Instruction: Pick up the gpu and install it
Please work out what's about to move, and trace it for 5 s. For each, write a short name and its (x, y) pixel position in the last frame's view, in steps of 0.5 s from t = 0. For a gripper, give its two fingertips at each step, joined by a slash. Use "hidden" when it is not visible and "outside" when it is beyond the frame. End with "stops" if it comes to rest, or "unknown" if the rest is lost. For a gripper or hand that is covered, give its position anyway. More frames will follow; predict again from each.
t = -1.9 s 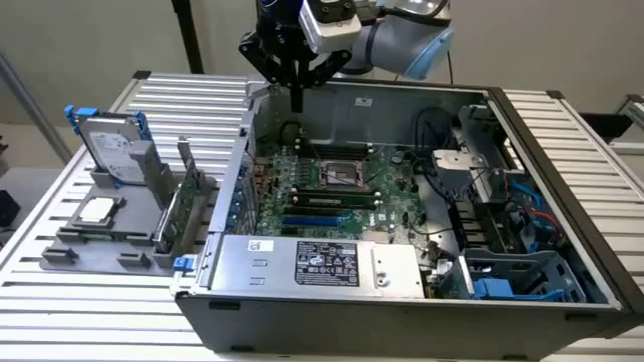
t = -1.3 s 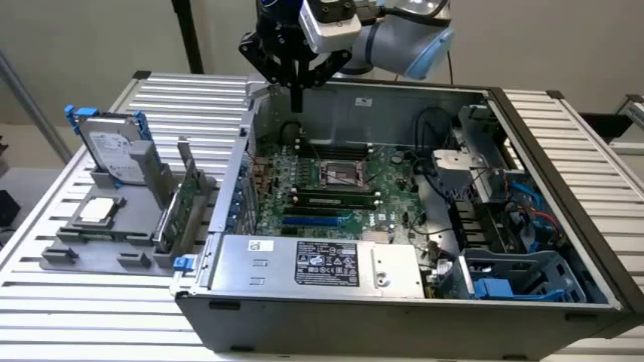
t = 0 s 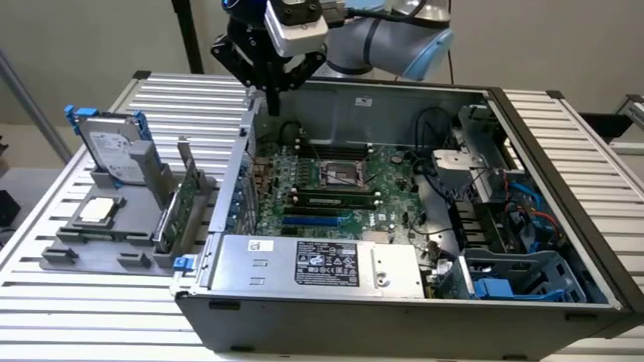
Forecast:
gripper: (277, 113)/(277, 113) (259, 116)/(259, 116) (240, 119)/(240, 119) (221, 122)/(221, 122) (202, 124)/(202, 124) (183, 126)/(183, 126) (165, 128)/(165, 128) (150, 132)/(150, 132) stops

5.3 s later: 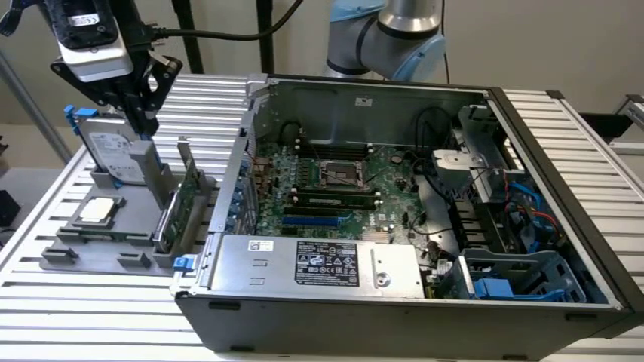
gripper: (179, 126)/(110, 122) (179, 126)/(110, 122) (180, 128)/(111, 124) (180, 134)/(113, 130) (180, 139)/(114, 136) (183, 145)/(117, 142) (185, 150)/(121, 147) (187, 155)/(124, 152) (188, 160)/(126, 157) (190, 165)/(129, 162) (192, 169)/(131, 167)

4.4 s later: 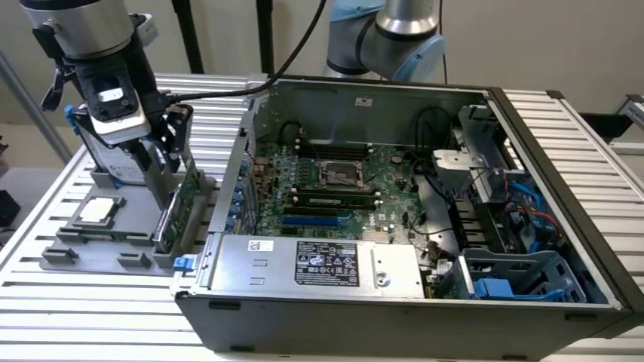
gripper: (190, 164)/(129, 161) (191, 168)/(131, 166) (192, 173)/(133, 171) (193, 177)/(134, 175) (194, 182)/(136, 179) (195, 186)/(138, 184) (196, 190)/(140, 188) (197, 194)/(142, 192) (198, 198)/(144, 196) stops

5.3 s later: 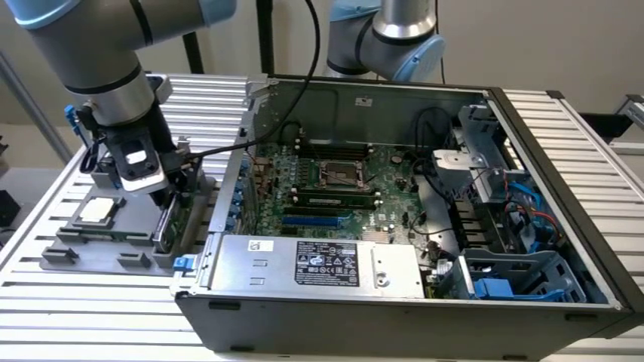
gripper: (200, 200)/(146, 197) (176, 204)/(176, 204) stops

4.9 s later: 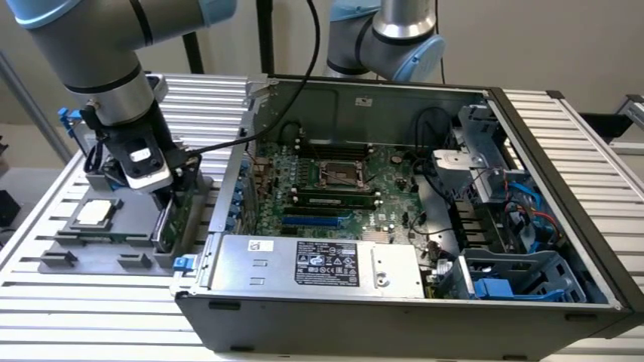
green graphics card: (177, 207) (177, 207) (176, 206) (175, 204) (171, 196) (167, 187) (167, 177) (170, 169) (179, 159) (190, 150) (201, 140)
gripper: (175, 204)/(175, 204) (175, 204)/(175, 204) (174, 202)/(174, 202) (173, 198)/(173, 198) (169, 190)/(169, 190) (165, 180)/(165, 180) (162, 169)/(162, 169) (168, 157)/(168, 157) (177, 145)/(177, 145) (187, 132)/(187, 132) (198, 117)/(198, 117)

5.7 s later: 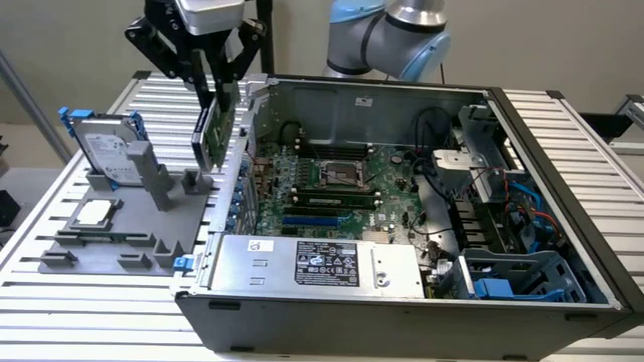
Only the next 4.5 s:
green graphics card: (215, 127) (235, 128) (253, 130) (271, 133) (293, 137) (307, 141) (319, 144) (331, 147) (342, 151) (349, 153)
gripper: (221, 108)/(221, 108) (240, 109)/(240, 109) (258, 110)/(258, 110) (278, 114)/(278, 114) (297, 119)/(297, 119) (315, 123)/(315, 123) (333, 128)/(333, 128) (347, 133)/(347, 133) stops

